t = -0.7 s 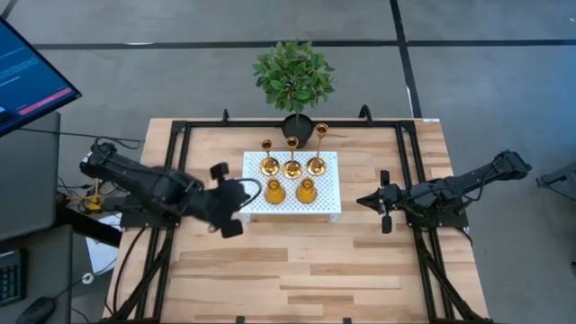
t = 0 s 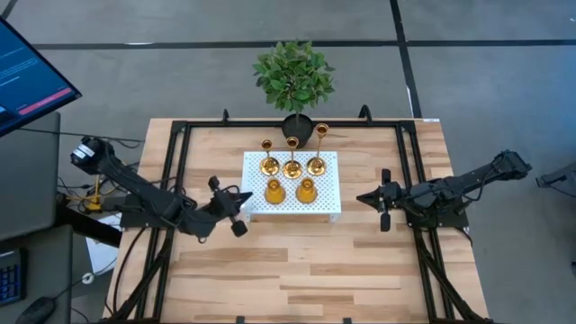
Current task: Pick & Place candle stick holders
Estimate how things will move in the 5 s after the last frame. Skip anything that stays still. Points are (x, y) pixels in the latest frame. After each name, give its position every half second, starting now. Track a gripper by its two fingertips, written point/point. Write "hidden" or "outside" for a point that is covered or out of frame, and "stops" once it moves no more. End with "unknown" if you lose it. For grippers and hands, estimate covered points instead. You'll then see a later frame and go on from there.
robot's left gripper: (252, 194)/(252, 194) (261, 194)/(261, 194) (263, 195)/(263, 195) (263, 195)/(263, 195) (263, 193)/(263, 193) (268, 191)/(268, 191) (266, 188)/(266, 188) (260, 213)/(260, 213) stops
robot's right gripper: (356, 197)/(356, 197) (356, 197)/(356, 197) (356, 197)/(356, 197) (356, 197)/(356, 197) (356, 197)/(356, 197) (356, 197)/(356, 197) (356, 198)/(356, 198) (356, 198)/(356, 198) (363, 192)/(363, 192) (375, 181)/(375, 181) (378, 180)/(378, 180)

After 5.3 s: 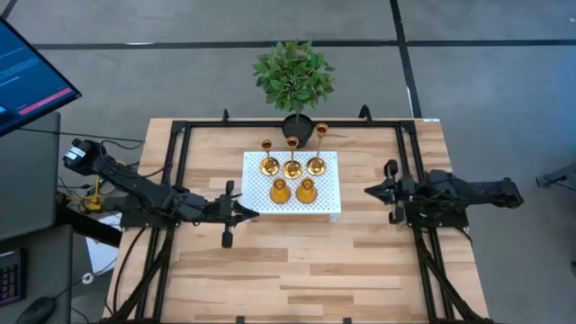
robot's left gripper: (259, 215)/(259, 215) (259, 214)/(259, 214) (262, 201)/(262, 201) (238, 186)/(238, 186) (223, 185)/(223, 185) (231, 208)/(231, 208) (231, 213)/(231, 213) stops

